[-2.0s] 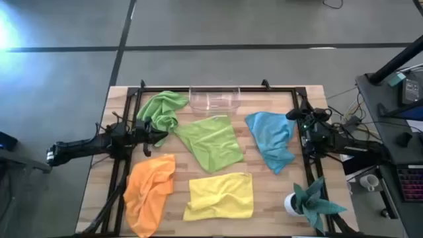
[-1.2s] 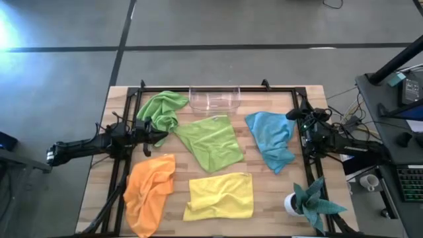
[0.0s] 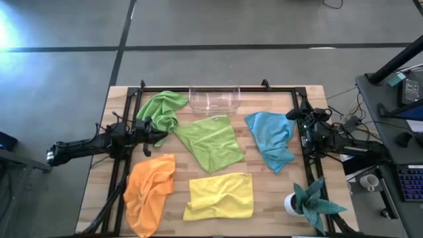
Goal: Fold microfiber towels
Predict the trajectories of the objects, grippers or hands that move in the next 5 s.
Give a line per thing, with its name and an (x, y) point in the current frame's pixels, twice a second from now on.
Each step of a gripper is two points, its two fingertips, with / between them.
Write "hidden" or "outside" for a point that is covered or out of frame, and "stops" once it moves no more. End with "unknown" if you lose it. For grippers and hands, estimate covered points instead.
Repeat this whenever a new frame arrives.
robot's left gripper: (170, 135)/(170, 135) (170, 135)/(170, 135) (170, 135)/(170, 135) (170, 135)/(170, 135) (170, 135)/(170, 135) (170, 135)/(170, 135) (170, 135)/(170, 135) (169, 132)/(169, 132) (168, 126)/(168, 126) (172, 128)/(172, 128) (173, 129)/(173, 129)
robot's right gripper: (303, 100)/(305, 100) (303, 100)/(305, 100) (303, 100)/(305, 100) (303, 99)/(305, 99) (305, 90)/(306, 90) (306, 83)/(307, 82) (289, 89)/(293, 85) (271, 111)/(275, 106) (256, 137)/(258, 130) (248, 153)/(247, 146) (241, 162)/(240, 156)

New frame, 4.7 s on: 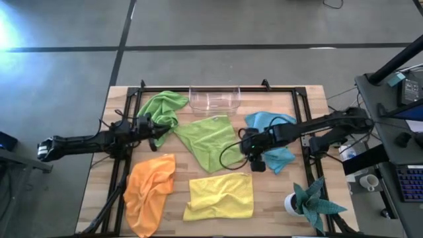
robot's left gripper: (173, 128)/(173, 128) (173, 129)/(173, 129) (173, 128)/(173, 128) (172, 124)/(172, 124) (171, 123)/(171, 123) (168, 116)/(169, 119) (180, 125)/(180, 129) (195, 129)/(196, 133) (204, 142)/(204, 145) (203, 149)/(203, 152) (202, 146)/(202, 149)
robot's right gripper: (245, 159)/(244, 153) (240, 163)/(238, 157) (239, 159)/(238, 155) (238, 158)/(238, 158) (233, 159)/(233, 159) (232, 159)/(232, 159) stops

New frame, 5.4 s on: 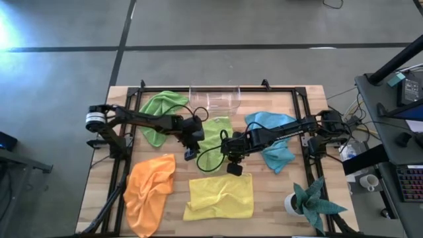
robot's left gripper: (200, 149)/(200, 152) (196, 153)/(197, 157) (191, 156)/(191, 160) (191, 156)/(191, 160) (187, 155)/(188, 159) (188, 160)/(188, 163) (190, 160)/(190, 161) (192, 164)/(192, 164) (189, 162)/(189, 162) (183, 159)/(183, 159) (183, 153)/(183, 153)
robot's right gripper: (229, 158)/(229, 158) (229, 158)/(229, 158) (229, 158)/(229, 158) (229, 158)/(229, 158) (229, 158)/(229, 158) (229, 158)/(229, 158) (229, 158)/(229, 158) (229, 157)/(229, 157) (234, 159)/(234, 159) (235, 162)/(235, 162) (233, 149)/(233, 149)

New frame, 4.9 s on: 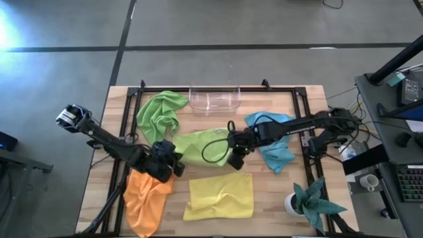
robot's left gripper: (183, 155)/(183, 155) (180, 147)/(180, 147) (177, 147)/(177, 147) (177, 154)/(177, 154) (171, 149)/(171, 149) (171, 147)/(171, 147) (171, 144)/(171, 144) (169, 144)/(173, 146) (167, 136)/(171, 138) (175, 139)/(178, 140) (174, 137)/(178, 139)
robot's right gripper: (234, 153)/(234, 153) (229, 135)/(229, 135) (229, 138)/(229, 138) (228, 152)/(228, 152) (227, 136)/(227, 136) (225, 137)/(225, 137) (225, 134)/(225, 134) (227, 132)/(230, 129) (224, 145)/(225, 143) (226, 152)/(227, 150) (232, 155)/(233, 153)

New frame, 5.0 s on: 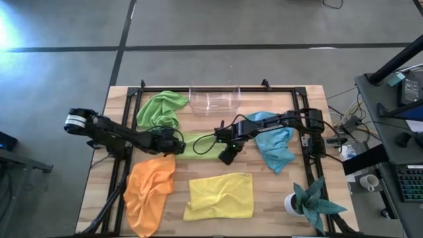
light green microfiber towel: (206, 146) (214, 147) stops
blue microfiber towel: (272, 138) (272, 138) (272, 138) (272, 138) (272, 136) (273, 131) (275, 129) (276, 126) stops
robot's left gripper: (174, 137)/(178, 139) (178, 138)/(181, 140) (189, 137)/(192, 140) (189, 138)/(192, 141) (189, 138)/(192, 141) (189, 138)/(192, 141) (189, 139)/(192, 141) (189, 139)/(192, 141) (192, 137)/(195, 140) (193, 137)/(195, 139) (189, 133)/(191, 136)
robot's right gripper: (232, 155)/(233, 153) (243, 156)/(244, 154) (242, 146)/(243, 144) (260, 139)/(261, 138) (264, 134)/(266, 133) (269, 121)/(272, 120) (265, 110)/(267, 110) (252, 134)/(254, 133) (239, 145)/(240, 143) (231, 150)/(233, 149) (232, 155)/(234, 153)

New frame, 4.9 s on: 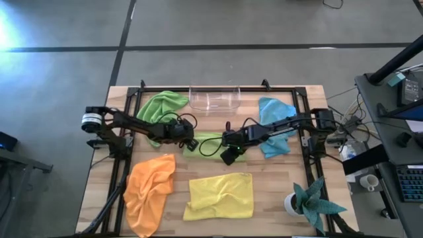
yellow microfiber towel: (221, 197) (221, 197) (221, 197) (221, 198) (225, 201) (228, 204) stops
robot's left gripper: (189, 133)/(191, 136) (191, 133)/(194, 136) (186, 129)/(189, 132) (185, 133)/(188, 135) (186, 138)/(189, 140) (186, 141)/(188, 144) (192, 143)/(194, 146) (194, 146)/(196, 150) (195, 147)/(197, 150) (193, 136)/(196, 139) (206, 138)/(208, 141)
robot's right gripper: (231, 154)/(233, 153) (230, 153)/(231, 152) (232, 170)/(233, 168) (239, 181)/(240, 179) (246, 188)/(247, 186) (258, 208)/(259, 205) (239, 191)/(240, 189) (234, 160)/(236, 158) (237, 151)/(239, 149) (233, 166)/(234, 164) (229, 148)/(230, 147)

